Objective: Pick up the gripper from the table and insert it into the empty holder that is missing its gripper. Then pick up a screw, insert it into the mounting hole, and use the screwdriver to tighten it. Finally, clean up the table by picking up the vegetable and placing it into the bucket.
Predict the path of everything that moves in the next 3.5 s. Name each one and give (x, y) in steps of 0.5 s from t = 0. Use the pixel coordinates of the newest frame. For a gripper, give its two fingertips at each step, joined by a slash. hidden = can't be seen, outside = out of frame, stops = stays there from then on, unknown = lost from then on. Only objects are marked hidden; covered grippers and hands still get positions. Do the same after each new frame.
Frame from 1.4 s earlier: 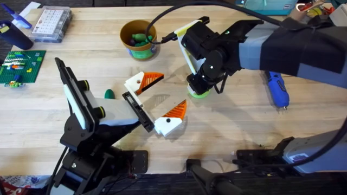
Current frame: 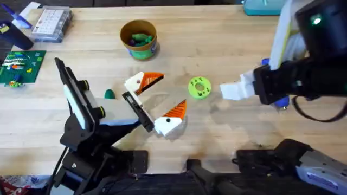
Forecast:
robot's right gripper: (224, 86)/(254, 75) (209, 94)/(234, 86) (192, 100)/(211, 91) (193, 98)/(204, 93) (195, 98)/(199, 96) (197, 97)/(197, 97) (202, 92)/(202, 92) (211, 68)/(211, 68)

